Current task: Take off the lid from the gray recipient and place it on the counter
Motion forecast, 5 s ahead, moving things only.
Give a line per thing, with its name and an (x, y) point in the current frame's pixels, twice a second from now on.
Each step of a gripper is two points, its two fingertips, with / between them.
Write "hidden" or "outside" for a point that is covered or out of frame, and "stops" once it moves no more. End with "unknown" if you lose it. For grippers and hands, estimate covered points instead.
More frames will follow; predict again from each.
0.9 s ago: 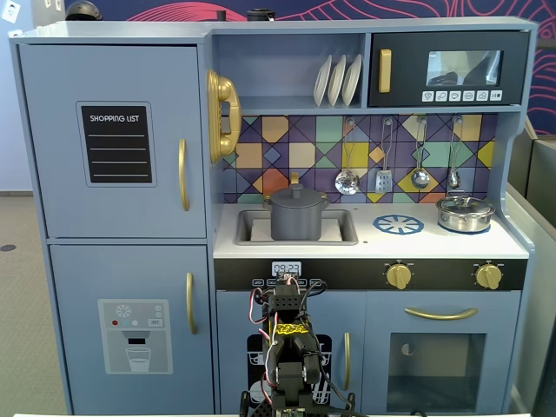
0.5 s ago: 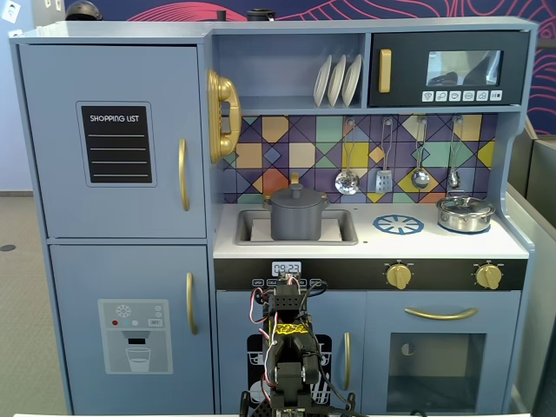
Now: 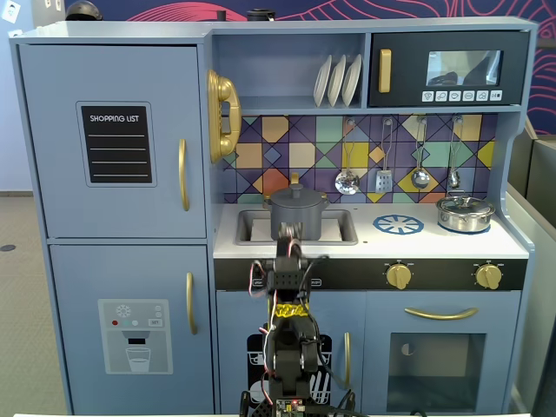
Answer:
gray pot lid: (296, 196) (296, 196) (296, 196) (296, 196) (296, 196) (316, 188) (335, 179) (356, 201) (376, 224) (389, 237) (389, 237)
black robot gripper: (287, 253)/(294, 253) (284, 208)/(294, 208) (288, 196)/(308, 196) (289, 191)/(310, 192) (292, 189)/(301, 189) (309, 180)/(318, 180) (326, 172)/(335, 172) (347, 194)/(357, 193) (369, 215)/(379, 214) (384, 229)/(394, 228) (383, 228)/(401, 225)

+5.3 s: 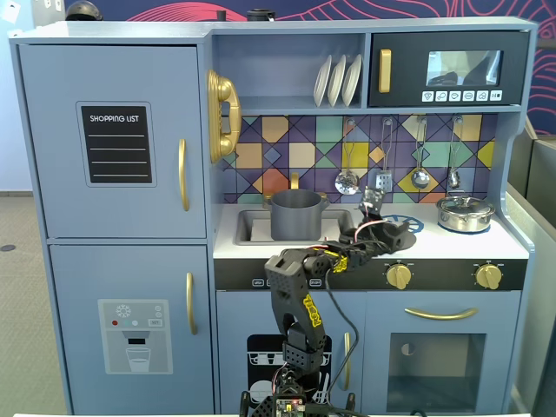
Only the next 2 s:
black robot gripper: (383, 227)/(406, 224) (317, 213)/(334, 214) (285, 267)/(293, 267) (284, 298)/(290, 298) (288, 302)/(294, 302)

